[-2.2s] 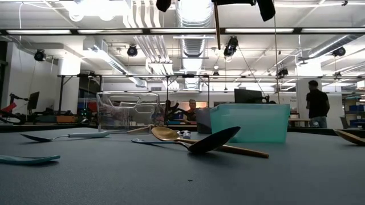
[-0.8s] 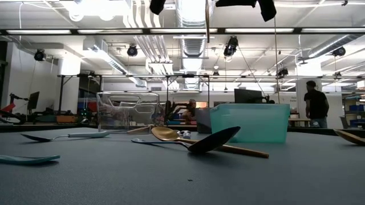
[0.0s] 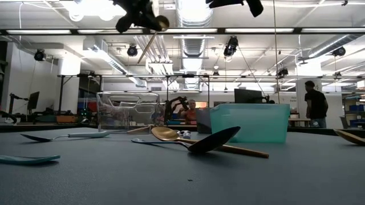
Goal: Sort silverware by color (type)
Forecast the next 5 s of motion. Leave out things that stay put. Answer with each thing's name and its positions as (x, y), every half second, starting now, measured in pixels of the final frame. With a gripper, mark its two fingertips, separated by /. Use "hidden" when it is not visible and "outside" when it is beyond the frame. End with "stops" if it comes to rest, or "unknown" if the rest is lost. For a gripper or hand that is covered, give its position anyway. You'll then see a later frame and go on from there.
gold spoon: (156, 32) (148, 48) (147, 64) (148, 76) (143, 84) (135, 92) (133, 95) (133, 97) (135, 97) (135, 99) (133, 105)
robot's left gripper: (160, 29)/(160, 29) (152, 46)/(152, 46) (152, 66)/(152, 66) (152, 75)/(152, 75) (147, 83)/(147, 83) (139, 93)/(139, 93) (138, 94)/(138, 94) (136, 96)/(136, 96) (139, 96)/(139, 96) (138, 97)/(138, 97) (140, 99)/(140, 99)
robot's right gripper: (206, 5)/(208, 8) (204, 12)/(206, 14) (209, 35)/(211, 37) (211, 44)/(213, 45) (199, 53)/(201, 54) (192, 56)/(193, 56) (190, 59)/(192, 60) stops

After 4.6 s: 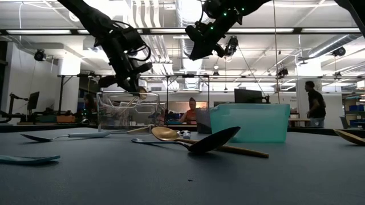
gold spoon: (135, 99) (133, 106) (130, 109) (129, 110) (128, 111) (128, 112) (128, 112) (128, 112) (128, 112) (127, 120) (126, 126)
robot's left gripper: (138, 97)/(139, 97) (138, 102)/(138, 102) (136, 104)/(136, 104) (133, 106)/(134, 106) (132, 107)/(133, 106) (132, 107)/(133, 106) (132, 107)/(133, 106) (132, 107)/(133, 106) (132, 107)/(133, 106) (132, 107)/(133, 106) (130, 106)/(136, 105)

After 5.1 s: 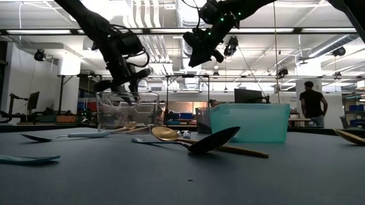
robot's left gripper: (132, 104)/(137, 102) (138, 83)/(143, 81) (134, 68)/(138, 66) (119, 43)/(122, 39) (104, 30)/(104, 23) (93, 52)/(93, 44) (101, 21)/(101, 11) (93, 30)/(94, 23) (84, 79)/(86, 73) (87, 111)/(90, 109) (82, 134)/(85, 135)
robot's right gripper: (189, 65)/(191, 66) (195, 61)/(197, 62) (195, 60)/(197, 61) (187, 42)/(189, 44) (174, 16)/(176, 20) (170, 10)/(172, 15) (156, 16)/(158, 20) (143, 16)/(144, 19) (151, 32)/(152, 35) stops

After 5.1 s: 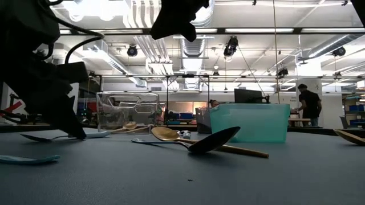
silver spoon with light blue handle: (67, 137) (67, 137) (65, 135) (86, 84) (104, 54) (110, 48) (112, 47) (123, 45) (147, 44) (160, 11) hidden
robot's left gripper: (80, 138)/(84, 138) (78, 142)/(81, 142) (76, 138)/(76, 138) (99, 79)/(98, 79) (113, 53)/(113, 54) (120, 47)/(119, 47) (121, 46)/(121, 46) (124, 45)/(122, 46) (126, 36)/(125, 39) outside outside
robot's right gripper: (152, 34)/(154, 37) (151, 32)/(153, 35) (151, 31)/(152, 34) (145, 16)/(146, 20) (140, 14)/(143, 22) (128, 27)/(136, 44) (126, 46)/(134, 58) (131, 52)/(132, 53) (162, 52)/(163, 53) (169, 20)/(169, 21) outside

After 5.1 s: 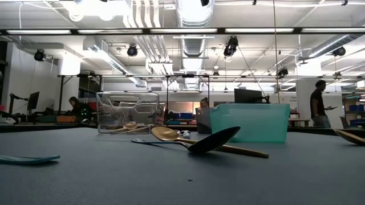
silver spoon with light blue handle: hidden hidden hidden hidden hidden hidden hidden hidden (203, 15) (202, 21) (202, 25)
robot's left gripper: outside outside outside outside outside outside outside outside (199, 5)/(199, 5) (198, 16)/(198, 16) (198, 17)/(198, 17)
robot's right gripper: outside outside outside (203, 0)/(203, 2) outside outside (201, 1)/(201, 3) (201, 1)/(202, 6) (203, 16)/(207, 27) (208, 15)/(214, 25) (192, 29)/(200, 34)

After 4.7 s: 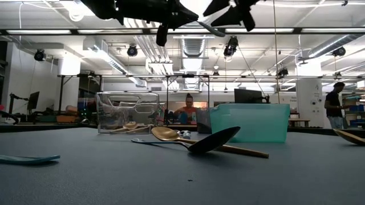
silver spoon with light blue handle: (202, 24) (202, 25) (208, 31) (214, 38) (223, 51) (235, 71) (240, 84) (238, 91) (236, 109) (237, 119) (238, 126)
robot's left gripper: (198, 16)/(198, 16) (198, 17)/(198, 17) (198, 19)/(198, 19) (189, 6)/outside outside (143, 2)/outside (139, 5)/outside stops
robot's right gripper: (202, 17)/(209, 26) (189, 31)/(196, 34) (194, 33)/(194, 34) (201, 43)/(201, 43) (210, 58)/(210, 58) (230, 89)/(231, 89) (229, 102)/(230, 102) (229, 104)/(229, 105) (225, 122)/(225, 122) (224, 124)/(226, 124) (218, 119)/(226, 123)

